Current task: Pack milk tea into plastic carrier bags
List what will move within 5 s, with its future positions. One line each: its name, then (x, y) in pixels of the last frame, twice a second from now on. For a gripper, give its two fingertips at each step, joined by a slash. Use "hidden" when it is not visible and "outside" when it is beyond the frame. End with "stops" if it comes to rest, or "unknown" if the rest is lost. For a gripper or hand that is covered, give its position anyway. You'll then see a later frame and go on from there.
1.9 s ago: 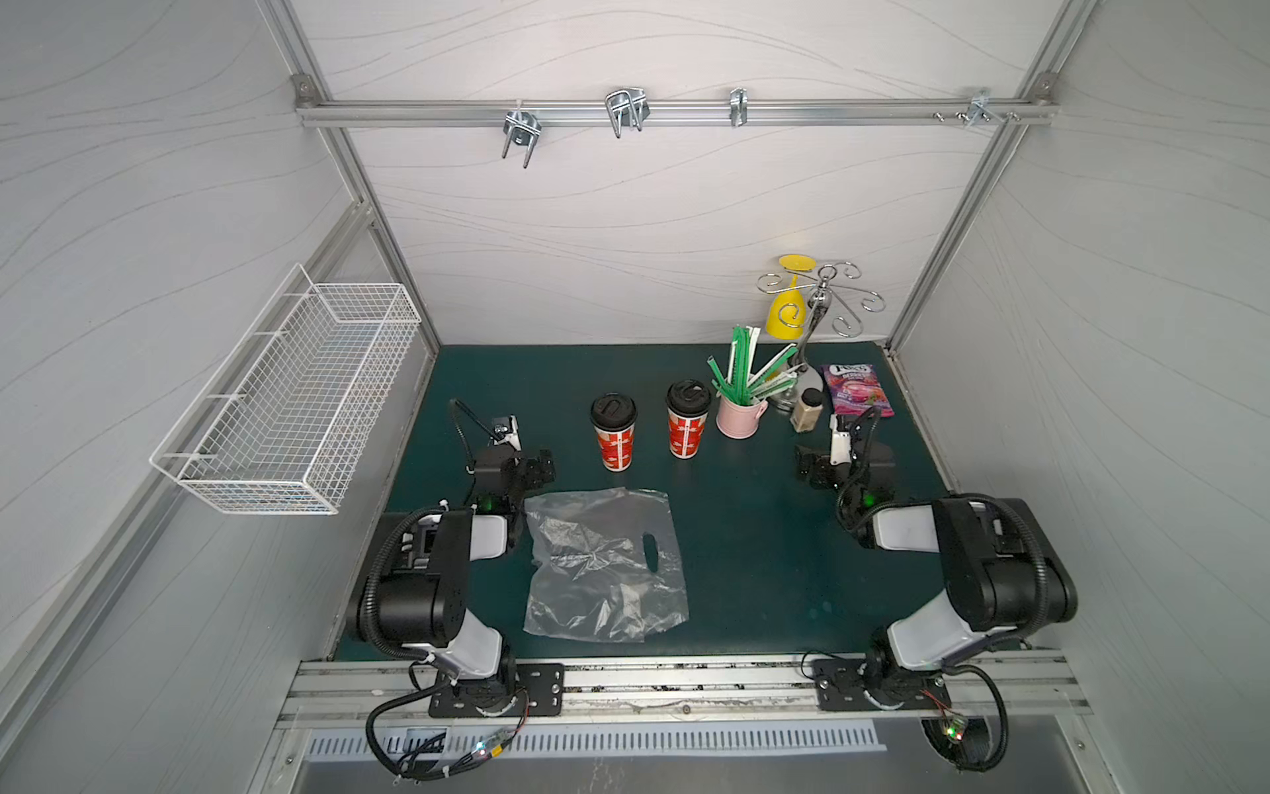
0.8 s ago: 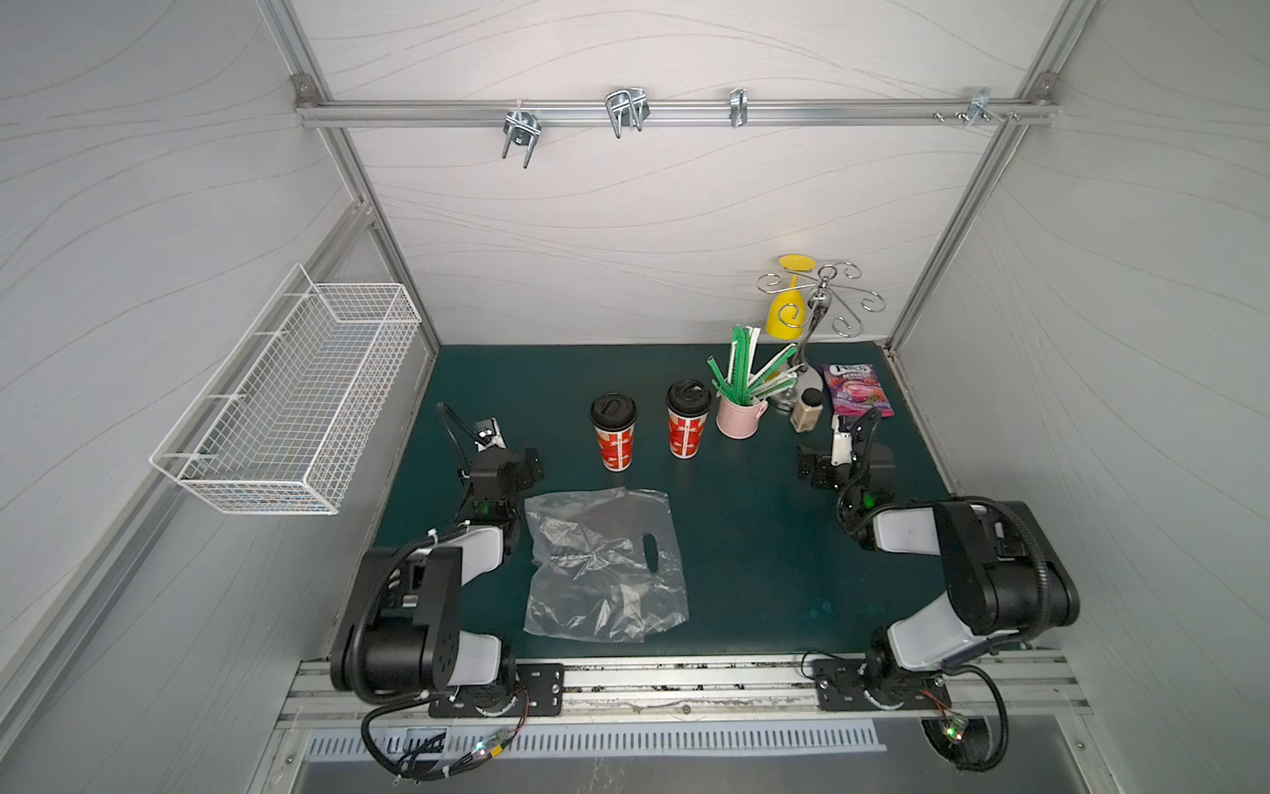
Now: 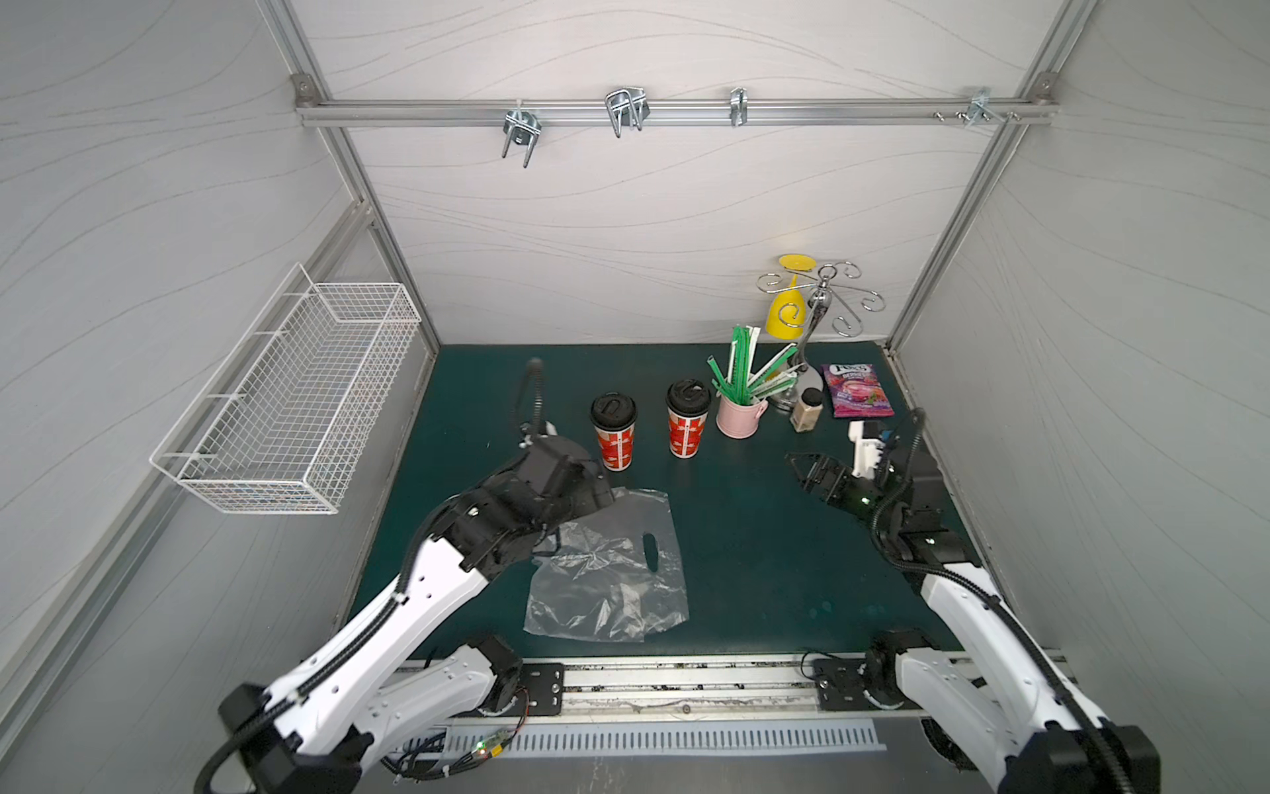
clear plastic carrier bag: (605, 566) (605, 566) (607, 566) (609, 566) (612, 562) (624, 551) (630, 547) stops
left gripper: (613, 504)/(603, 486) (646, 554)/(664, 536) (656, 569)/(675, 554) (658, 568)/(668, 559) (660, 564)/(667, 557) (666, 547)/(672, 543) stops
right gripper: (798, 484)/(790, 459) (782, 500)/(777, 479) (778, 510)/(774, 490) (776, 511)/(772, 492) (775, 509)/(771, 492) (751, 515)/(749, 504) (724, 519)/(722, 511) (712, 518)/(710, 510) stops

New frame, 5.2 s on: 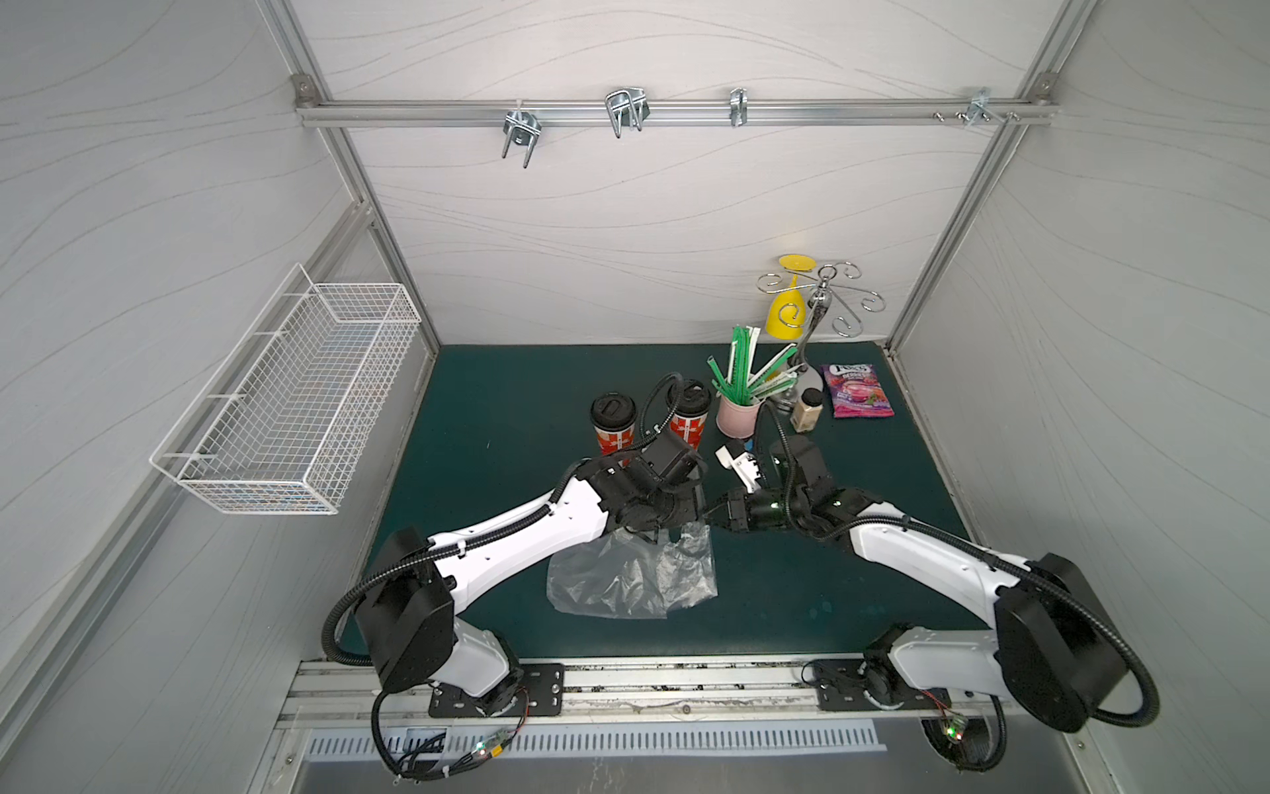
clear plastic carrier bag: (635, 546) (655, 520) (730, 514) (727, 537) (720, 534) (701, 523) (678, 509) (662, 511) (645, 516) stops
left gripper: (673, 540)/(679, 536) (687, 516)/(687, 486) (683, 488)/(683, 453) (694, 518)/(703, 477) (687, 521)/(696, 484) (669, 510)/(673, 486) (646, 489)/(646, 479) (634, 486)/(634, 476) (627, 486)/(627, 476) (622, 489)/(622, 479) (613, 490)/(613, 480)
right gripper: (701, 518)/(698, 512) (710, 500)/(710, 492) (722, 494)/(722, 488) (716, 499)/(716, 492) (711, 500)/(711, 492) (713, 497)/(712, 488) (723, 484)/(720, 470) (721, 455)/(714, 434) (681, 431)/(671, 403) stops

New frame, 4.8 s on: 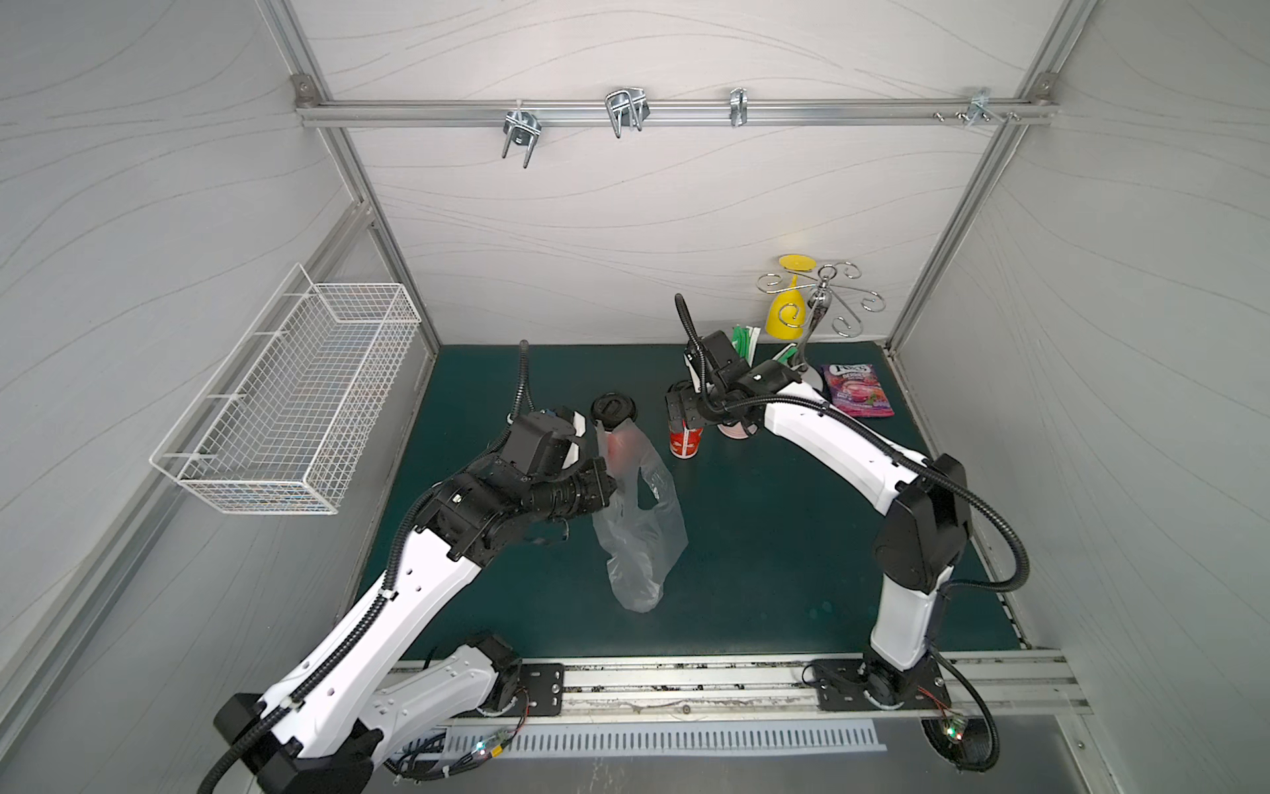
red milk tea cup with black lid: (687, 419) (687, 419) (684, 417) (682, 414) (680, 413) (680, 411) (686, 404) (672, 426) (659, 462) (655, 497) (696, 496)
right gripper: (681, 425)/(667, 401) (672, 422)/(662, 398) (666, 419)/(659, 395) (662, 415)/(657, 392) (661, 413)/(657, 391) (664, 412)/(660, 389) (680, 408)/(673, 379) (672, 437)/(672, 399) (657, 472)/(660, 433) (649, 502)/(652, 466) (688, 503)/(692, 468)

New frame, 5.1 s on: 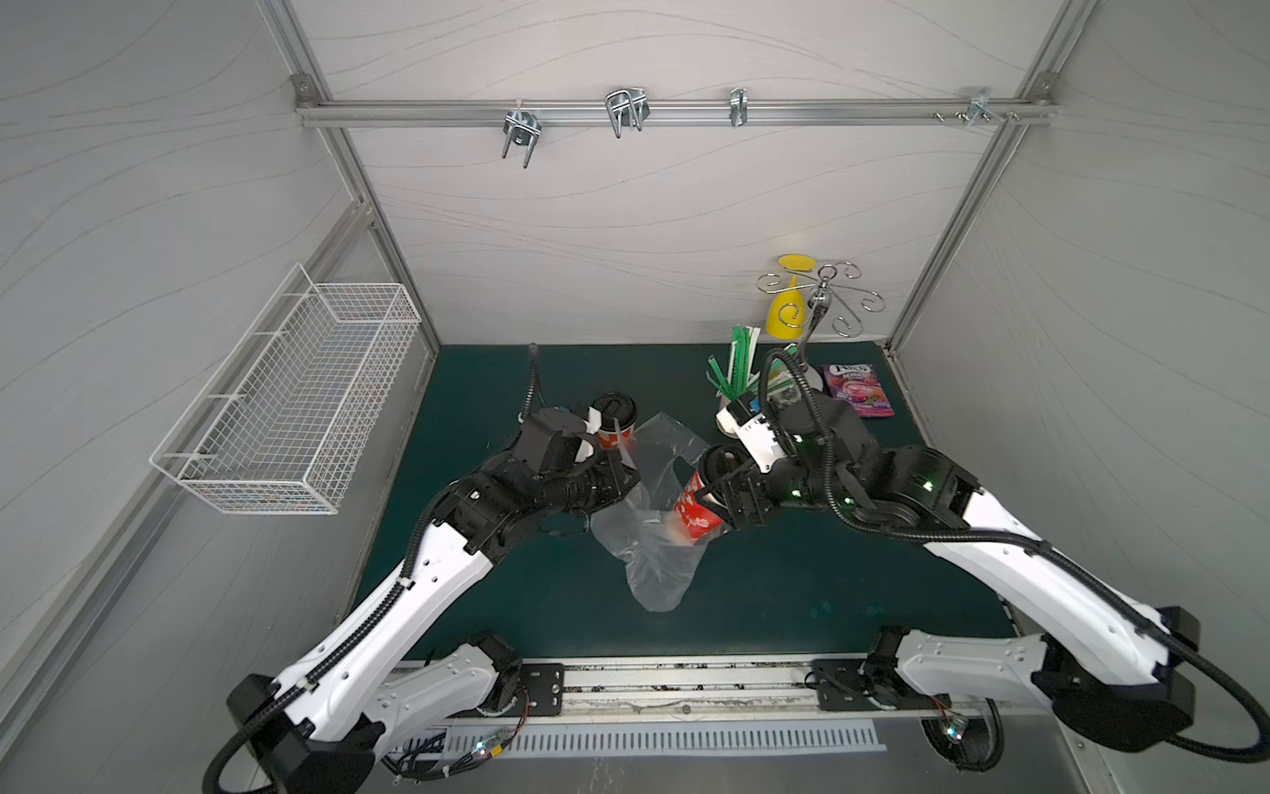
clear plastic carrier bag: (657, 514) (695, 488) (667, 499) (659, 498) (648, 500) (640, 507) (635, 508) (637, 510) (636, 504) (643, 498) (645, 495)
red milk tea cup with black lid: (707, 494) (718, 506) (692, 521) (685, 516) (669, 525) (656, 533) stops
left gripper: (639, 480)/(637, 470) (663, 474)/(661, 464) (629, 478)/(627, 470) (621, 480)/(619, 472) (611, 484)/(609, 474) (606, 488)/(604, 478) (597, 494)/(595, 486) (595, 496)/(593, 486) (596, 492)/(594, 480) (605, 510)/(601, 479) (603, 507)/(599, 485)
right gripper: (698, 502)/(702, 466) (708, 512)/(714, 476) (679, 523)/(683, 491) (667, 516)/(673, 484) (651, 527)/(655, 493) (637, 531)/(641, 498) stops

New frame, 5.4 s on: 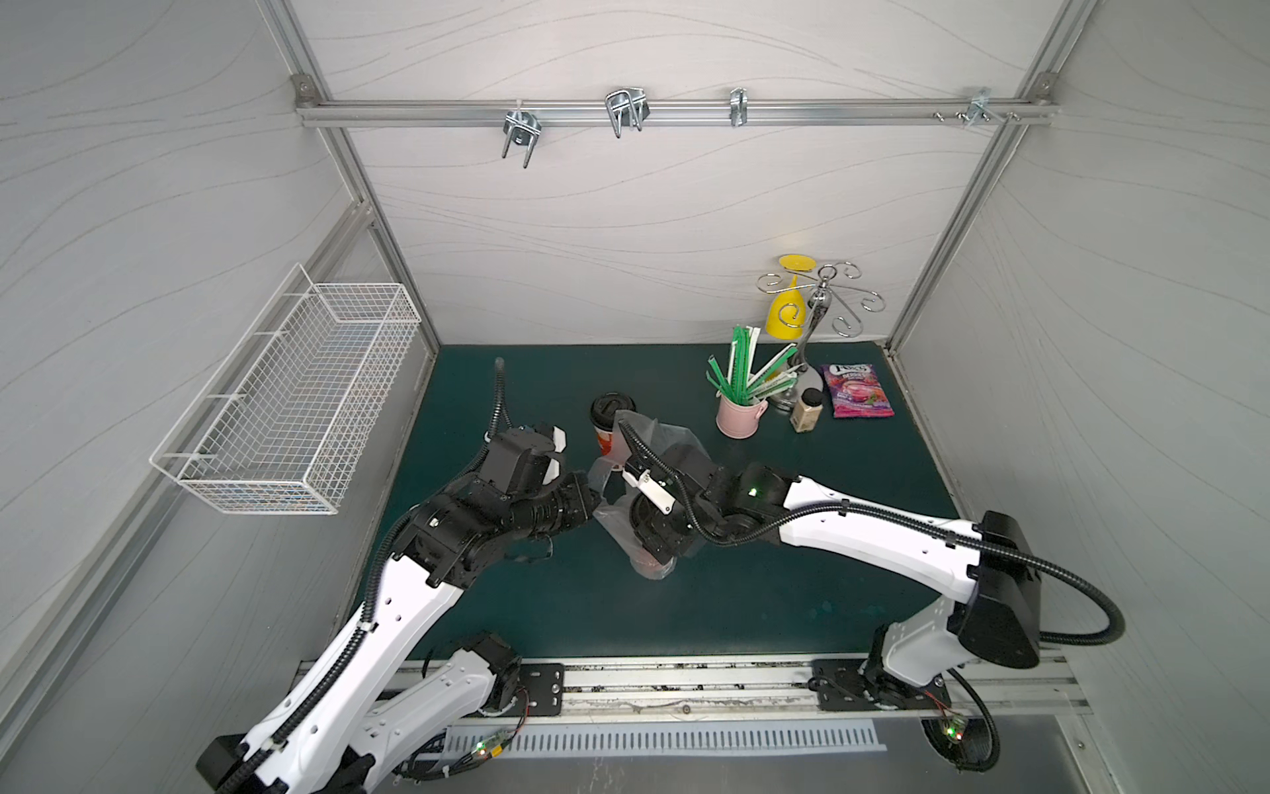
clear plastic carrier bag: (647, 492) (654, 487) (659, 486) (671, 476) (675, 484) (671, 482) (653, 480) (650, 482) (647, 484) stops
red milk tea cup with black lid: (655, 534) (661, 534) (668, 532) (693, 510) (689, 526) (673, 526) (655, 532) stops
left gripper: (601, 504)/(597, 490) (606, 500)/(604, 490) (610, 500)/(608, 490) (615, 496)/(613, 486) (625, 488)/(623, 478) (627, 488)/(625, 478) (615, 486)/(613, 476) (606, 497)/(604, 487) (597, 508)/(595, 498) stops
right gripper: (639, 536)/(641, 502) (643, 536)/(645, 503) (649, 536)/(648, 502) (669, 524)/(651, 488) (669, 540)/(645, 490) (667, 532)/(629, 488) (669, 478)/(635, 447) (642, 450)/(614, 422) (615, 421)/(593, 397) (612, 425)/(590, 400) (608, 429)/(588, 403)

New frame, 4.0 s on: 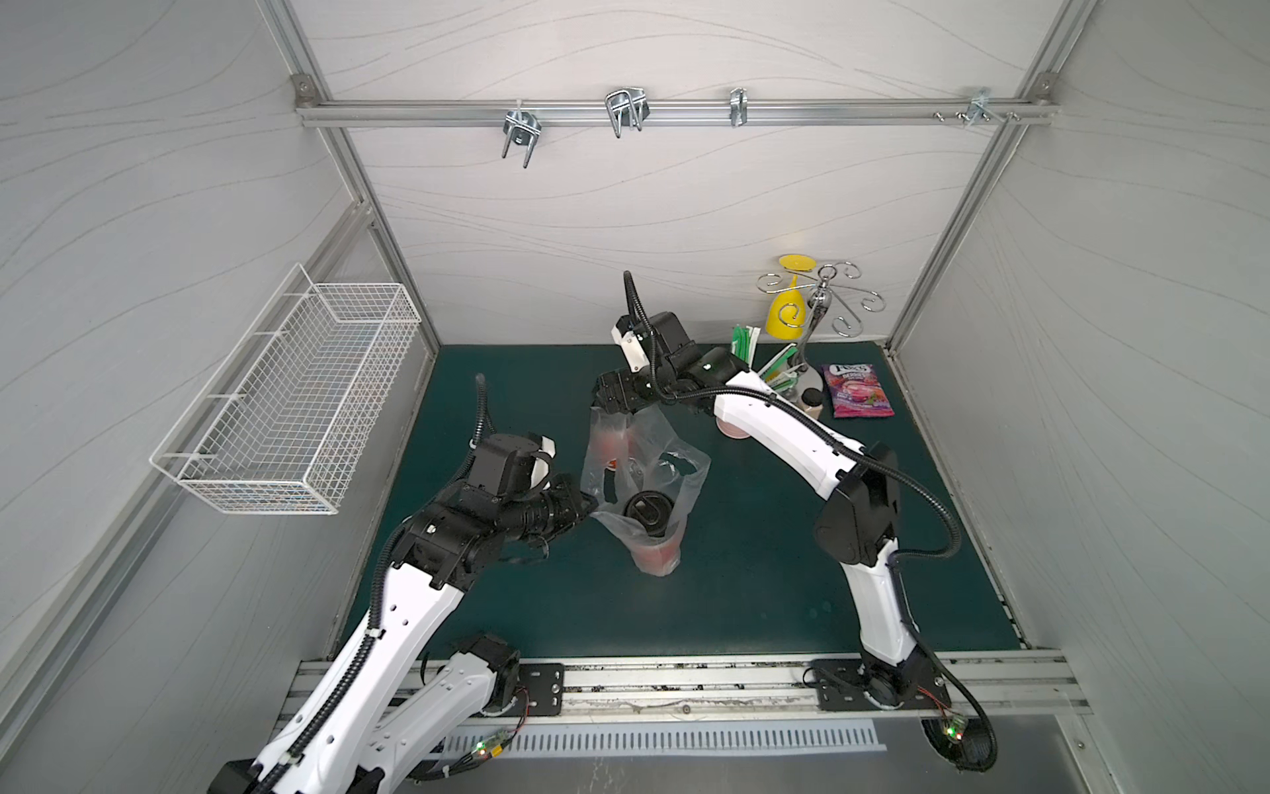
right gripper: (615, 421)/(593, 397) (612, 425)/(590, 400) (608, 429)/(588, 403) (605, 433)/(585, 405) (604, 435)/(584, 407) (602, 437)/(582, 410) (601, 435)/(579, 406) (599, 437)/(579, 409) (599, 438)/(577, 408) (599, 445)/(576, 416) (602, 450)/(578, 423)

